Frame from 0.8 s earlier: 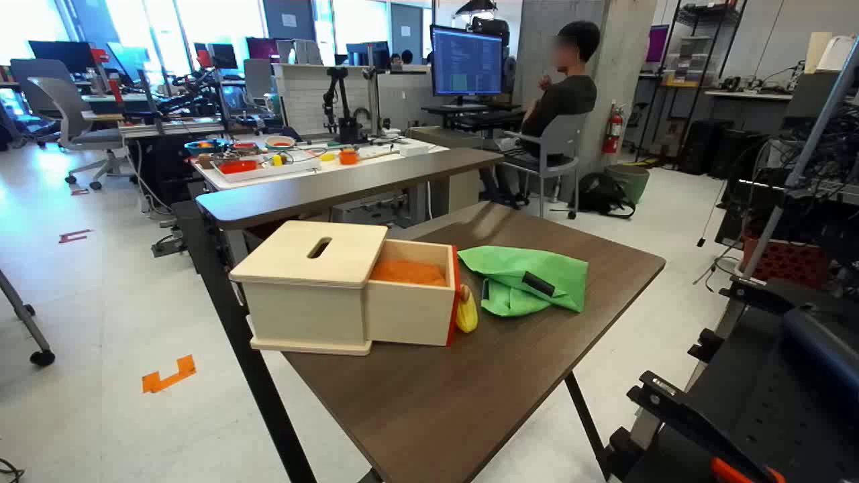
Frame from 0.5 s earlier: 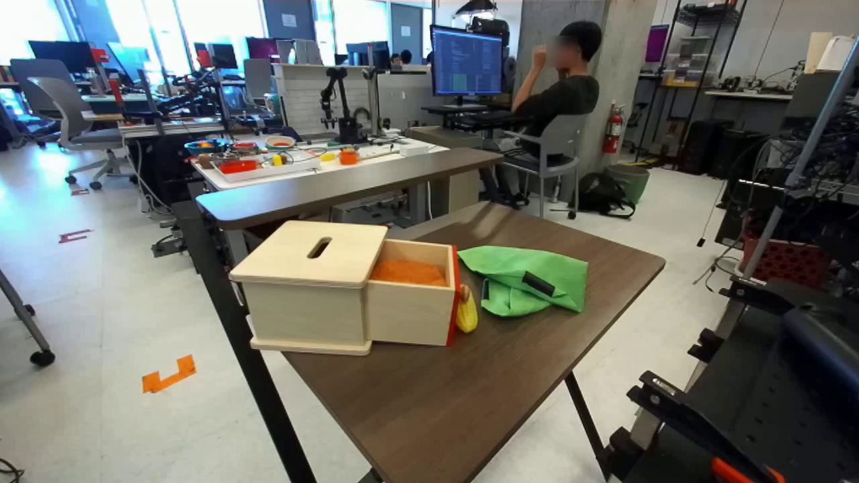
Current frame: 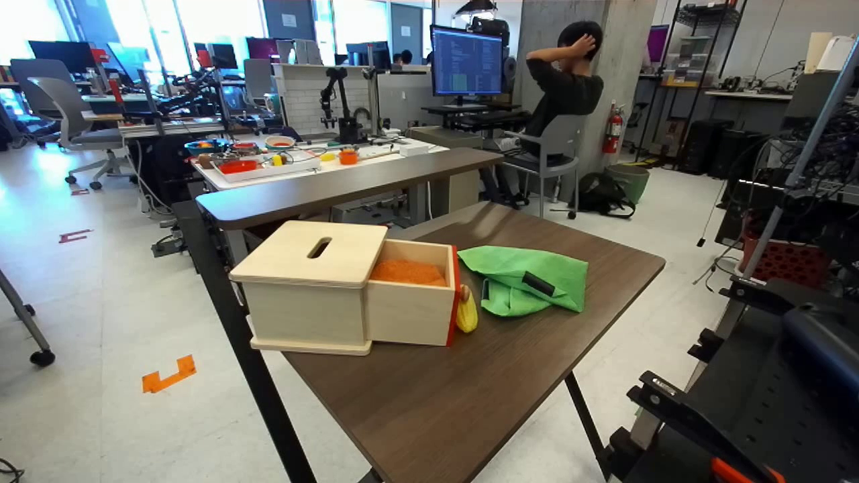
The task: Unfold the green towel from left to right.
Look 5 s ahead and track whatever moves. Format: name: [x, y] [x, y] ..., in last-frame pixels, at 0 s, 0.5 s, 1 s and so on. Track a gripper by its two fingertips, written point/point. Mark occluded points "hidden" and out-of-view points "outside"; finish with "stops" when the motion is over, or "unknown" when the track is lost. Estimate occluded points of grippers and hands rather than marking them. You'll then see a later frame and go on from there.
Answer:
gripper: outside [671, 65]/[612, 84] [625, 202]/[577, 223] [606, 248]/[576, 274] [591, 252]/[562, 277] [581, 253]/[552, 278] [556, 262]/[527, 288] [546, 269]/[517, 295] [531, 283]/[517, 295] [523, 283]/[522, 283] [539, 229]/[538, 230]

